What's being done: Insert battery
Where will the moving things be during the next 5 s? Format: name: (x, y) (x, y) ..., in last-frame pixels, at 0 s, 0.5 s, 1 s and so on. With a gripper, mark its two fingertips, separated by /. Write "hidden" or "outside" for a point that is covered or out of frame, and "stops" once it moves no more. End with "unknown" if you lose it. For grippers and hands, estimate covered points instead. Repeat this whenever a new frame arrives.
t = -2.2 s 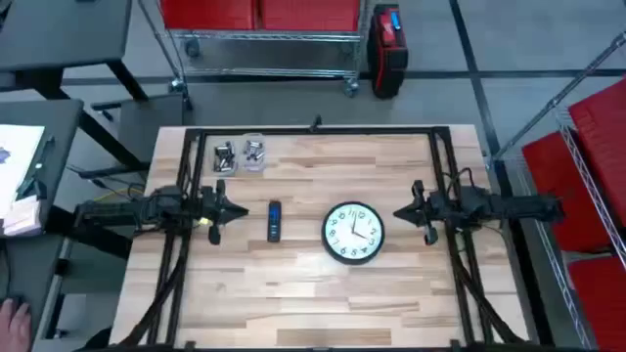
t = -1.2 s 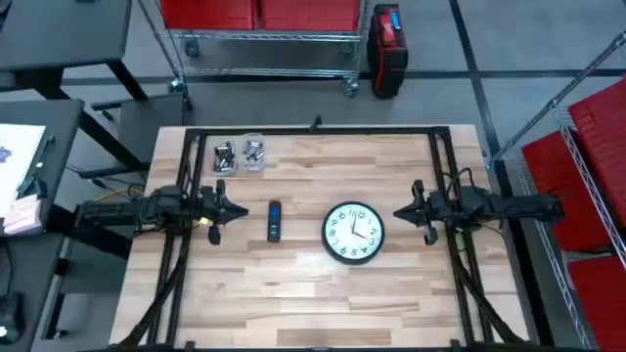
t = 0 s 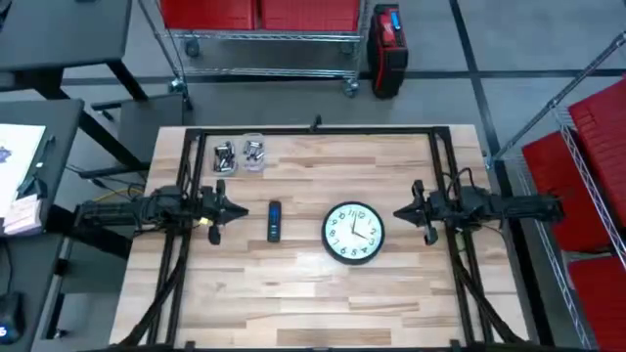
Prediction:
left gripper: (248, 212)/(248, 210) (248, 212)/(248, 210) (248, 212)/(248, 210) (248, 212)/(248, 210) (248, 212)/(248, 210) (241, 194)/(241, 192) (258, 198)/(258, 196) (274, 196)/(275, 194) (267, 206)/(278, 204) (265, 215)/(282, 214) (264, 221)/(287, 221)

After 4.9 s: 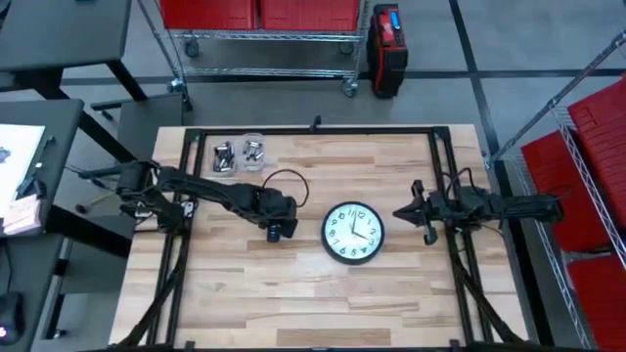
black remote control: (274, 221) (274, 221) (274, 222) (274, 224) (281, 224) (290, 221) (299, 214) (315, 190) (332, 161) (342, 147) (345, 145)
left gripper: (264, 221)/(287, 221) (264, 222)/(287, 223) (267, 221)/(285, 224) (269, 220)/(282, 225) (276, 221)/(288, 225) (285, 217)/(297, 222) (294, 211)/(305, 215) (309, 187)/(321, 189) (329, 163)/(337, 159) (340, 153)/(345, 144) (343, 150)/(347, 142)
right gripper: (393, 215)/(393, 213) (393, 215)/(393, 213) (393, 215)/(393, 213) (393, 215)/(393, 213) (393, 215)/(393, 213) (393, 215)/(393, 213) (393, 215)/(393, 213) (396, 211)/(396, 208) (395, 193)/(396, 190) (361, 176)/(364, 166) (337, 169)/(343, 155)

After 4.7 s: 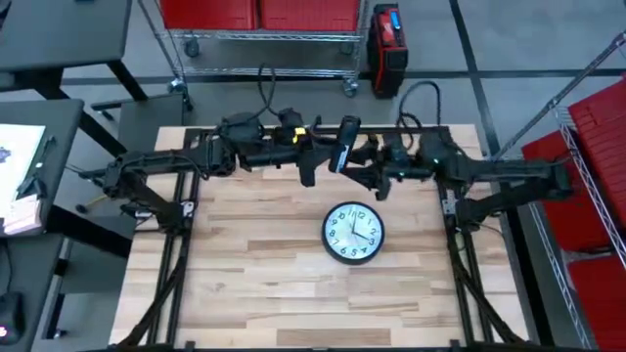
black remote control: (344, 145) (345, 145) (342, 149) (338, 154) (336, 155) (335, 153) (336, 152) (336, 150) (331, 146) (305, 165) (289, 190)
black battery cover: (340, 159) (341, 159) (339, 163) (335, 167) (333, 169) (333, 168) (334, 168) (329, 187) (305, 267) (293, 315) (286, 344)
left gripper: (342, 151)/(346, 142) (343, 150)/(347, 142) (342, 152)/(345, 144) (339, 156)/(342, 146) (338, 156)/(340, 146) (337, 154)/(340, 144) (338, 152)/(341, 142) (338, 151)/(341, 141) (332, 147)/(335, 138) (303, 165)/(310, 159) (286, 188)/(295, 184)
right gripper: (340, 171)/(345, 155) (336, 168)/(341, 155) (332, 171)/(338, 159) (329, 175)/(334, 165) (328, 175)/(333, 166) (328, 172)/(333, 164) (329, 168)/(333, 161) (330, 172)/(333, 163) (330, 181)/(331, 172) (334, 179)/(335, 171) (336, 180)/(339, 173)

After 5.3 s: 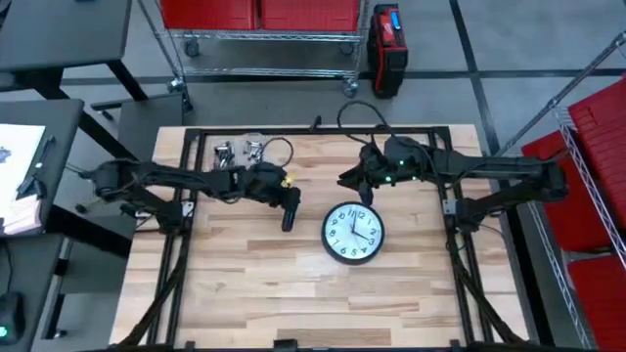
left gripper: (287, 206)/(296, 202) (289, 216)/(298, 212) (283, 214)/(300, 211) (264, 183)/(278, 175) (248, 154)/(260, 148) (250, 153)/(262, 148) (251, 154)/(262, 149) (250, 154)/(261, 150) stops
right gripper: (336, 183)/(339, 176) (338, 192)/(340, 184) (338, 193)/(340, 185) (339, 192)/(341, 183) (338, 148)/(341, 142) (340, 148)/(344, 143) (347, 151)/(350, 145) stops

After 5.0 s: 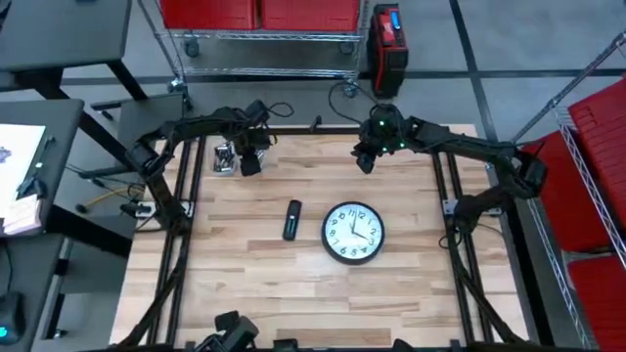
small battery: hidden hidden hidden hidden hidden hidden (312, 106) (318, 113) (323, 120) (325, 124) (323, 126)
left gripper: (248, 155)/(259, 154) (249, 157)/(257, 156) (250, 159)/(255, 158) (252, 155)/(257, 154) (257, 134)/(261, 132) (287, 120)/(289, 117) (312, 111)/(313, 107) (318, 117)/(319, 113) (324, 124)/(325, 120) (326, 127)/(326, 123) (324, 130)/(324, 125)
right gripper: (351, 154)/(354, 148) (352, 155)/(355, 150) (352, 157)/(355, 152) (352, 157)/(355, 152) (346, 148)/(349, 142) (329, 138)/(332, 131) (315, 131)/(318, 122) (315, 131)/(319, 122) stops

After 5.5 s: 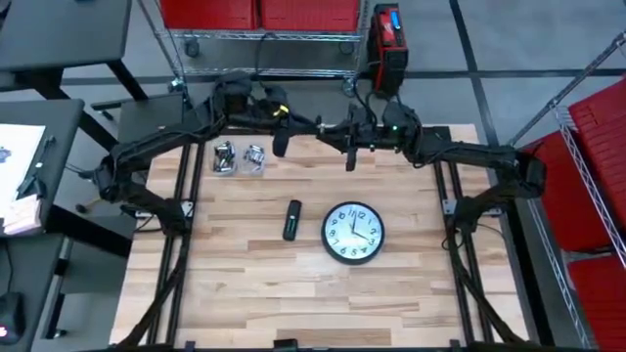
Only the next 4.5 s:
small battery: (322, 129) (322, 129) (322, 129) (322, 128) (323, 126) (321, 112) (313, 82) (314, 77) (315, 71) (314, 69)
left gripper: (322, 132)/(322, 126) (321, 132)/(320, 118) (321, 132)/(320, 115) (324, 132)/(324, 119) (326, 128)/(326, 123) (324, 116)/(324, 111) (315, 85)/(315, 81) (317, 79)/(316, 75) (318, 73)/(317, 69) (317, 71)/(316, 67)
right gripper: (316, 137)/(320, 130) (316, 137)/(320, 130) (316, 137)/(320, 130) (316, 136)/(320, 129) (316, 135)/(320, 127) (319, 128)/(323, 117) (323, 106)/(329, 91) (317, 93)/(326, 79) (312, 79)/(324, 67) (314, 78)/(319, 69)

